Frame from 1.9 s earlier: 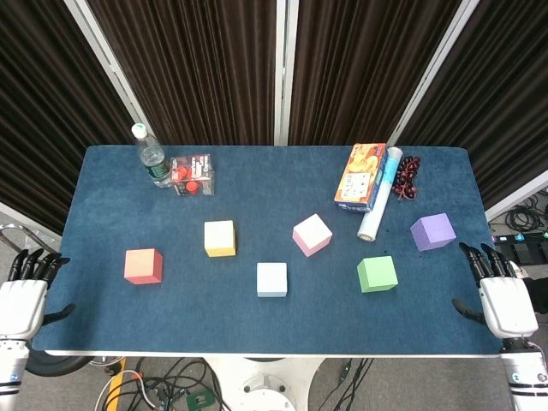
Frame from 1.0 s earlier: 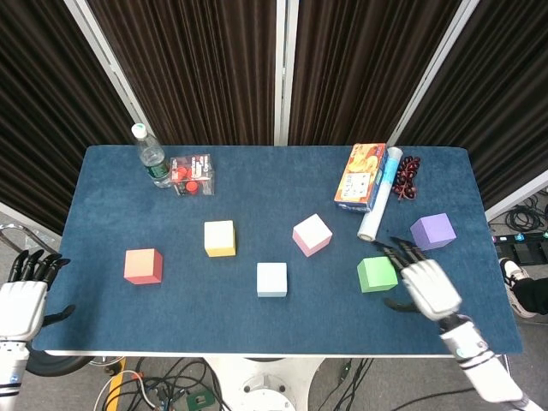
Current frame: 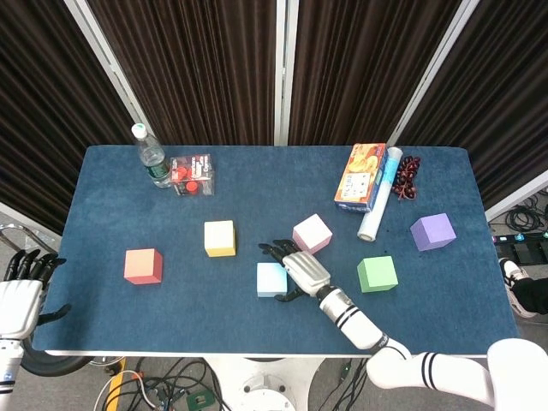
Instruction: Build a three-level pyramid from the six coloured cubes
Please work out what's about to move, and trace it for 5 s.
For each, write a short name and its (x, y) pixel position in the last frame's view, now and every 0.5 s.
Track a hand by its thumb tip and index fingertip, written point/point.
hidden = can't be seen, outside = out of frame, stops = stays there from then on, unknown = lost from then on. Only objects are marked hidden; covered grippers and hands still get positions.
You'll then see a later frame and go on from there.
light blue cube: (271, 279) (272, 258) (270, 242) (266, 239) stops
left robot hand: (70, 306)/(66, 260) (70, 307)/(65, 261) (69, 307)/(64, 261) (68, 306)/(64, 260) (70, 304)/(66, 258) (91, 289)/(95, 244) (154, 263)/(173, 219) (196, 252)/(220, 208) (209, 257)/(231, 216) (221, 254)/(238, 212) (228, 251)/(248, 212)
right robot hand: (275, 297)/(259, 245) (272, 275)/(258, 226) (269, 258)/(256, 213) (265, 254)/(251, 209) (263, 252)/(249, 208) (282, 248)/(270, 201) (362, 235)/(360, 179) (410, 247)/(416, 192) (408, 249)/(415, 195) (413, 251)/(421, 196) (417, 251)/(426, 196)

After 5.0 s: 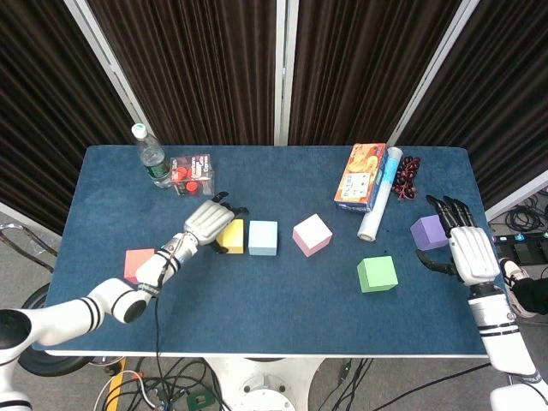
yellow cube: (229, 236) (235, 235) stops
left robot hand: (228, 251)/(248, 212) (232, 249)/(256, 212) (236, 250)/(259, 214) (237, 249)/(260, 213) (239, 251)/(262, 215) (238, 251)/(261, 214) (239, 250)/(262, 214) (239, 249)/(263, 213) (234, 253)/(262, 215) (196, 248)/(219, 203) (147, 265)/(158, 216)
right robot hand: (417, 251)/(426, 196) (420, 251)/(431, 196) (423, 251)/(434, 196) (425, 251)/(437, 196) (426, 251)/(438, 196) (427, 252)/(440, 197) (429, 252)/(442, 197) stops

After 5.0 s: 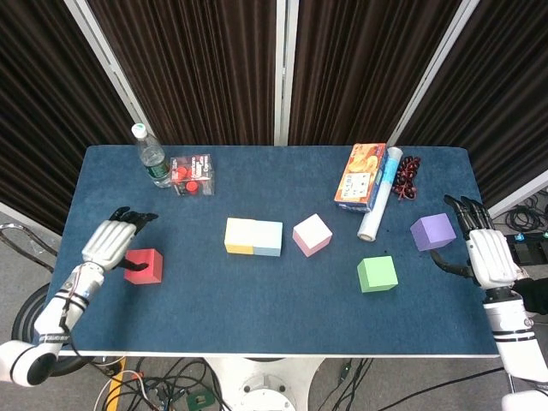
red cube: (143, 266) (143, 266) (143, 266) (161, 254) (197, 229) (205, 228) (213, 233) (213, 233) (215, 233) (216, 234) (217, 237)
left robot hand: (147, 265)/(158, 216) (140, 288)/(150, 237) (140, 284)/(146, 237) (159, 270)/(168, 230) (193, 244)/(208, 205) (203, 241)/(217, 205) (212, 245)/(225, 209) (211, 247)/(223, 211) (214, 247)/(226, 211) stops
right robot hand: (431, 251)/(444, 195) (429, 252)/(441, 197) (429, 253)/(442, 198) (428, 253)/(441, 199) (431, 256)/(445, 201) (433, 257)/(447, 202) (435, 256)/(449, 202) (437, 256)/(452, 202) stops

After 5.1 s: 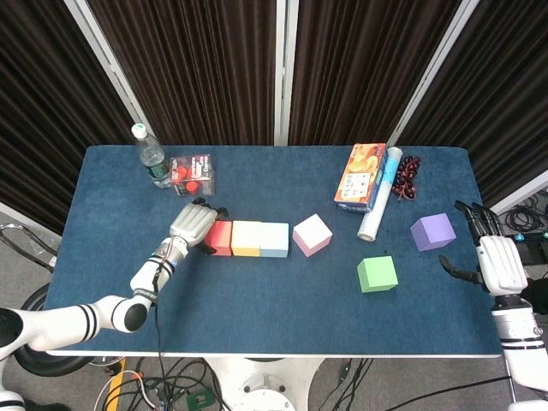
pink cube: (312, 235) (312, 235) (312, 235) (312, 235) (312, 235) (312, 235) (312, 235) (312, 235) (312, 235) (313, 234) (324, 227)
left robot hand: (216, 251)/(228, 215) (218, 251)/(230, 216) (220, 251)/(232, 215) (221, 251)/(233, 214) (220, 252)/(235, 212) (213, 254)/(230, 210) (184, 249)/(195, 196) (156, 253)/(164, 198) (143, 254)/(147, 198) (143, 253)/(144, 198) (141, 254)/(141, 200)
right robot hand: (440, 255)/(456, 202) (441, 255)/(456, 201) (442, 254)/(458, 201) (443, 253)/(458, 200) (443, 253)/(458, 201) (439, 254)/(451, 202) (418, 260)/(419, 207) (367, 255)/(349, 203) (333, 252)/(306, 204) (322, 247)/(298, 207) (331, 240)/(311, 197)

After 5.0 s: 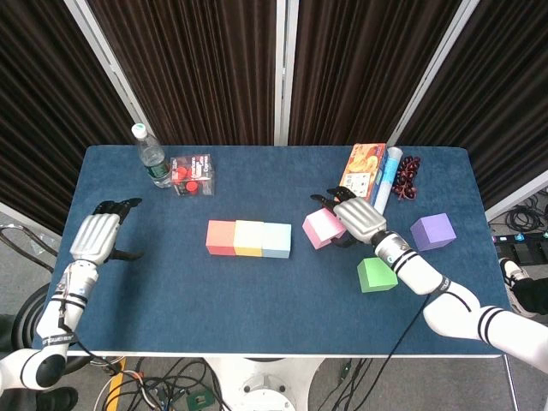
pink cube: (324, 227) (299, 225) (262, 225) (240, 223) stops
left robot hand: (141, 254)/(141, 200) (139, 254)/(141, 200) (140, 258)/(143, 203) (141, 260)/(145, 205) (143, 259)/(147, 204) (157, 254)/(165, 200) (201, 251)/(212, 196) (230, 245)/(241, 191) (243, 242)/(255, 191) (242, 241)/(252, 193) (241, 239)/(252, 200)
right robot hand: (331, 240)/(311, 197) (305, 239)/(289, 192) (268, 238)/(255, 191) (245, 237)/(233, 190) (243, 240)/(231, 194) (260, 241)/(248, 191) (323, 232)/(317, 175) (356, 229)/(354, 171) (364, 231)/(362, 174) (367, 231)/(366, 175) (369, 230)/(369, 174)

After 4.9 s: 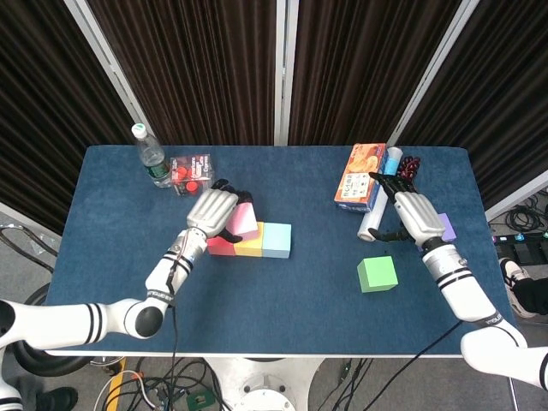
pink cube: (241, 223) (235, 224) (229, 225) stops
left robot hand: (242, 238)/(252, 199) (234, 240)/(252, 203) (227, 240)/(245, 204) (229, 242)/(248, 206) (230, 242)/(249, 207) (230, 243)/(248, 207) (229, 243)/(249, 205) (225, 244)/(249, 197) (204, 242)/(222, 185) (165, 251)/(174, 188) (161, 253)/(167, 189)
right robot hand: (369, 229)/(369, 174) (370, 231)/(371, 176) (369, 232)/(370, 176) (370, 231)/(371, 176) (371, 231)/(373, 176) (371, 232)/(373, 176) (372, 231)/(374, 176) (376, 234)/(379, 180) (387, 257)/(391, 199) (391, 289)/(384, 232) (384, 296)/(369, 241)

